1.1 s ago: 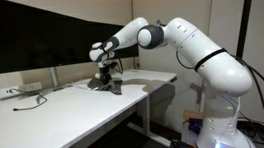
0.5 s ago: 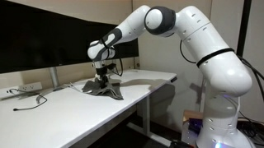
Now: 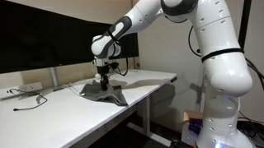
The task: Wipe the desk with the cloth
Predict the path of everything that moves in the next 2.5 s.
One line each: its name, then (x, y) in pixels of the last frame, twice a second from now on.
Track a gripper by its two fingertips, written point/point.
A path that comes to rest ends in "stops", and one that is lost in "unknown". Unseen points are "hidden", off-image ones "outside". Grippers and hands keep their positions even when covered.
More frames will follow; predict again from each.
grey cloth: (104, 94) (107, 97) (109, 101) (111, 104) stops
gripper: (106, 91)/(106, 91) (110, 91)/(110, 91) (113, 84)/(113, 88) (115, 75)/(114, 80) (129, 69)/(131, 72) (142, 72)/(144, 74)

